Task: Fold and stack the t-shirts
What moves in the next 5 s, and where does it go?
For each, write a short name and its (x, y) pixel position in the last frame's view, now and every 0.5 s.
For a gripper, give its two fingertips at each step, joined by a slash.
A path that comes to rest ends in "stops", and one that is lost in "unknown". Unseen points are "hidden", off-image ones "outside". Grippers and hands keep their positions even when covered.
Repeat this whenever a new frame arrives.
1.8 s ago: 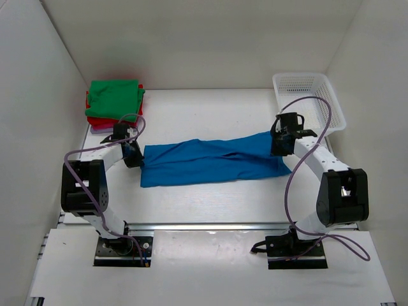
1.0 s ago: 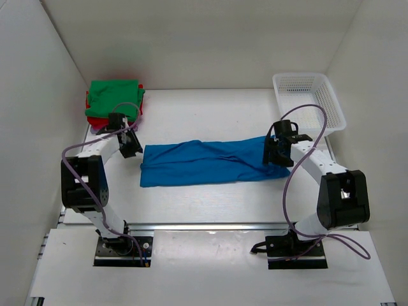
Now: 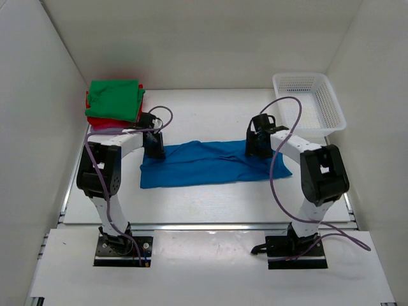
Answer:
blue t-shirt: (214, 163) (201, 170) (196, 172) (198, 170) (198, 170) (198, 170) (198, 170) (195, 169) (193, 168) (197, 164) (201, 162)
robot's left gripper: (160, 158)/(165, 157) (167, 183)/(172, 183) (182, 201)/(187, 201) (177, 168)/(183, 167) (191, 136)/(196, 136) (201, 111)/(205, 110) (197, 119)/(201, 118) (186, 115)/(191, 114) (186, 115)/(190, 114) (182, 110)/(186, 109) (180, 103)/(185, 101)
robot's right gripper: (248, 156)/(259, 157) (223, 141)/(234, 140) (198, 133)/(207, 130) (216, 110)/(227, 107) (228, 154)/(237, 152) (209, 187)/(214, 184) (211, 193)/(216, 190) (220, 184)/(227, 181) (201, 197)/(206, 193) (211, 189)/(217, 185) (216, 185)/(221, 179)

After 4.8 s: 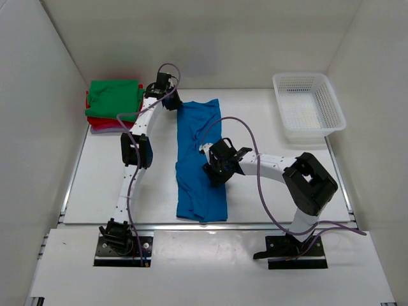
robot's left gripper: (180, 106)/(184, 105) (175, 85)/(182, 83) (148, 144)/(157, 146) (165, 185)/(169, 189) (173, 197)/(174, 204) (176, 201)/(177, 208) (184, 207)/(183, 218) (184, 205)/(182, 214) (188, 206)/(185, 217) (189, 209)/(185, 219) (187, 211)/(187, 212)
robot's right gripper: (214, 185)/(219, 180) (213, 175)/(225, 164) (231, 189)/(245, 174) (235, 207)/(242, 190) (233, 217)/(238, 200) (229, 216)/(232, 199) (226, 215)/(229, 199) (223, 219)/(225, 205) (223, 222)/(225, 207) (223, 222)/(224, 208) (223, 213)/(223, 213)

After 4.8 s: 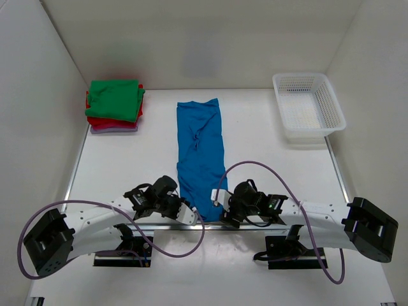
robot's left gripper: (187, 209)/(185, 214) (188, 217)/(188, 217) (185, 222)/(185, 223) (188, 210)/(186, 226) (187, 215)/(185, 233) (187, 213)/(187, 229) (189, 211)/(190, 220) (186, 218)/(186, 218) (184, 220)/(184, 220) (188, 199)/(188, 199) (183, 184)/(183, 184)
robot's right gripper: (222, 221)/(224, 208) (223, 214)/(223, 214) (223, 218)/(223, 218) (224, 220)/(224, 220) (222, 218)/(222, 218) (222, 215)/(222, 215) (225, 212)/(225, 212) (225, 211)/(225, 211) (222, 207)/(222, 207) (220, 196)/(220, 196) (218, 179)/(218, 179)

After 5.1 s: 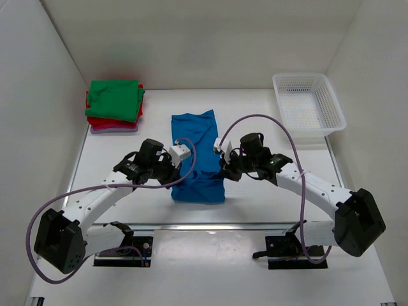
robot's left gripper: (182, 182)/(182, 182) (179, 174)/(179, 174) (181, 162)/(181, 162) (180, 162)/(180, 162) (174, 153)/(185, 158) (167, 137)/(174, 140) (174, 165)/(182, 179) (172, 176)/(177, 196) (179, 176)/(182, 194) (180, 183)/(180, 200) (179, 187)/(179, 196)
robot's right gripper: (218, 175)/(218, 175) (218, 162)/(218, 162) (217, 155)/(217, 155) (213, 153)/(213, 153) (210, 150)/(215, 140) (216, 150)/(222, 138) (218, 178)/(222, 165) (216, 186)/(219, 172) (216, 193)/(219, 177) (214, 194)/(216, 177) (214, 196)/(215, 186)

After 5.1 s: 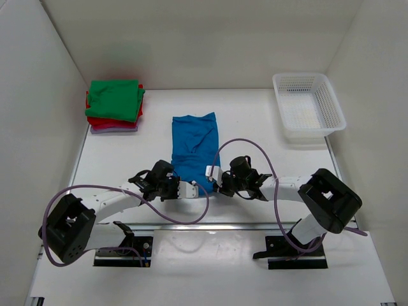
blue t-shirt: (196, 156) (194, 159) (199, 169) (199, 172) (199, 174) (200, 172) (200, 167) (199, 163) (197, 159) (195, 157) (192, 156)
robot's left gripper: (179, 191)/(179, 192) (178, 196)/(178, 196) (179, 204)/(179, 204) (180, 207)/(180, 207) (178, 192)/(178, 192) (179, 170)/(179, 170) (178, 155)/(178, 155) (178, 150)/(178, 150) (172, 149)/(172, 149) (164, 151)/(168, 152) (164, 145)/(170, 146)
robot's right gripper: (213, 191)/(213, 190) (213, 192)/(213, 192) (219, 201)/(219, 201) (222, 206)/(222, 206) (220, 190)/(220, 190) (217, 163)/(217, 163) (214, 152)/(214, 152) (211, 143)/(211, 143) (204, 138)/(204, 138) (196, 140)/(202, 132) (202, 139)/(205, 136)

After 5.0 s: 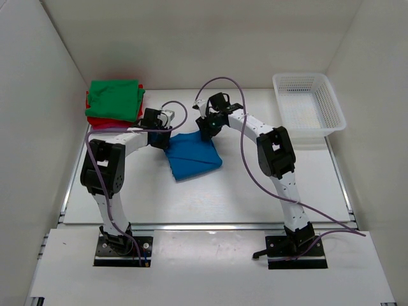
blue t-shirt: (193, 156) (193, 159) (200, 159) (202, 158) (204, 156) (202, 156) (199, 139) (186, 116) (161, 104) (136, 88) (124, 76)
robot's left gripper: (164, 145)/(170, 146) (165, 140)/(175, 142) (162, 137)/(173, 138) (177, 160)/(190, 161) (180, 152)/(193, 152) (190, 155)/(190, 155) (188, 126)/(189, 126) (177, 105)/(178, 106) (152, 90)/(153, 90) (118, 71)/(120, 71) (99, 67)/(101, 67)
robot's right gripper: (202, 139)/(205, 136) (211, 155)/(213, 154) (218, 147)/(219, 147) (221, 145)/(222, 145) (221, 146)/(222, 146) (222, 147)/(223, 147) (230, 145)/(239, 141) (237, 140)/(253, 133) (236, 143)/(252, 136) (230, 154)/(245, 146) (234, 153)/(249, 146)

